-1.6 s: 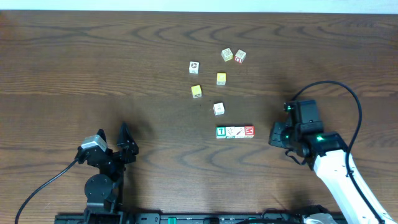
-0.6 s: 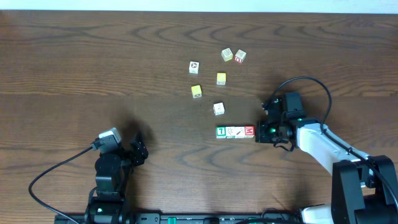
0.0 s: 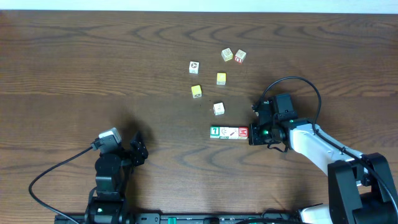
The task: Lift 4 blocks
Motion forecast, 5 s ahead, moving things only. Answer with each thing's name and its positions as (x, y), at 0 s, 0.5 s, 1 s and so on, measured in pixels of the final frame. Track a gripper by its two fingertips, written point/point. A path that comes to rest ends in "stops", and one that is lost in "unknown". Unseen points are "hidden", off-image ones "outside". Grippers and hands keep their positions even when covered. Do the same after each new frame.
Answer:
robot's left gripper: (119, 139)/(138, 132) (125, 133)/(144, 129) (128, 126)/(148, 119) (160, 128)/(161, 128) (162, 127)/(163, 127) (182, 134)/(182, 134) (190, 131)/(191, 131) (188, 126)/(189, 126) (192, 126)/(193, 126) (200, 131)/(201, 131) (203, 133)/(204, 133)
robot's right gripper: (248, 135)/(248, 135) (249, 135)/(249, 135) (250, 134)/(250, 134) (251, 135)/(251, 135) (247, 135)/(247, 135) (246, 135)/(246, 135) (242, 137)/(242, 137) stops

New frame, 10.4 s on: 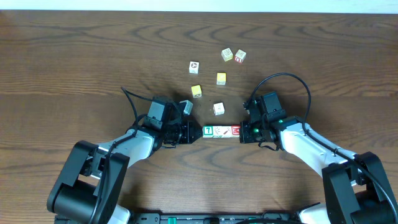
robot's right gripper: (239, 133)/(239, 133) (239, 133)/(239, 133) (240, 132)/(240, 132) (240, 130)/(240, 130) (240, 126)/(240, 126) (239, 128)/(239, 128) (240, 127)/(240, 127) stops

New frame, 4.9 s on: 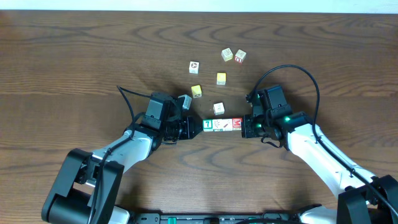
block with green 7: (208, 126) (208, 123) (208, 122) (208, 121) (208, 119) (209, 118) (209, 118) (209, 117) (209, 115) (209, 113) (210, 109)
white block with green side: (218, 125) (218, 123) (218, 121) (218, 120) (218, 119) (219, 118) (219, 118) (219, 117) (219, 115) (219, 114) (220, 111)
white block with red drawing: (228, 124) (228, 123) (228, 121) (228, 119) (229, 119) (229, 118) (229, 118) (229, 118) (229, 116) (229, 114) (230, 112)
block with red M: (237, 124) (238, 122) (237, 120) (237, 119) (239, 119) (239, 118) (239, 118) (239, 117) (239, 115) stops
robot's left gripper: (203, 127)/(204, 127) (204, 124)/(205, 124) (204, 124)/(205, 124) (204, 122)/(205, 122) (204, 120)/(205, 120) (204, 119)/(205, 119) (204, 119)/(205, 119) (204, 119)/(205, 119) (205, 118)/(205, 118) (205, 116)/(205, 116) (205, 110)/(205, 110)
robot's right gripper: (241, 126)/(241, 126) (242, 124)/(242, 124) (242, 123)/(242, 123) (242, 120)/(242, 120) (243, 121)/(243, 121) (243, 120)/(243, 120) (243, 120)/(243, 120) (243, 120)/(243, 120) (243, 117)/(243, 117) stops

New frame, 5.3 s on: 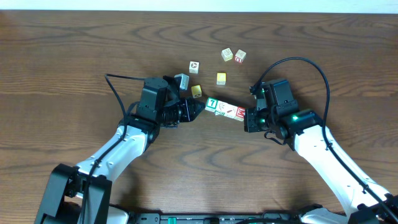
robot's right gripper: (244, 117)/(244, 117) (244, 117)/(244, 117) (244, 117)/(244, 117) (246, 113)/(246, 113) (246, 109)/(246, 109) stops

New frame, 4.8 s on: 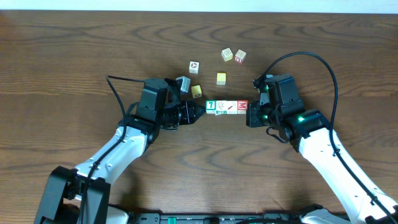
block with green 7: (211, 107) (211, 108) (210, 111) (210, 113) (210, 114) (210, 117) (210, 118) (208, 119) (207, 121) stops
white block with green side: (221, 107) (221, 108) (220, 111) (220, 113) (220, 114) (220, 116) (220, 118) (219, 119) (217, 121) stops
white block with red drawing: (231, 107) (232, 108) (230, 111) (230, 112) (230, 114) (229, 116) (229, 118) (228, 119) (226, 121) stops
block with red M: (243, 107) (243, 109) (241, 110) (241, 112) (240, 113) (239, 116) (239, 117) (238, 119) (235, 120) stops
robot's left gripper: (206, 109)/(207, 109) (206, 109)/(207, 109) (206, 113)/(206, 113) (205, 116)/(206, 115) (205, 116)/(205, 116) (204, 119)/(205, 118) (204, 120)/(205, 120) (203, 121)/(204, 121) (201, 123)/(202, 123) (200, 124)/(201, 124) (200, 127)/(201, 126)
robot's right gripper: (247, 109)/(247, 109) (247, 111)/(247, 111) (246, 112)/(246, 112) (245, 114)/(245, 114) (245, 115)/(245, 115) (244, 119)/(244, 119) (244, 119)/(244, 119) (243, 119)/(243, 119) (240, 122)/(240, 122) stops

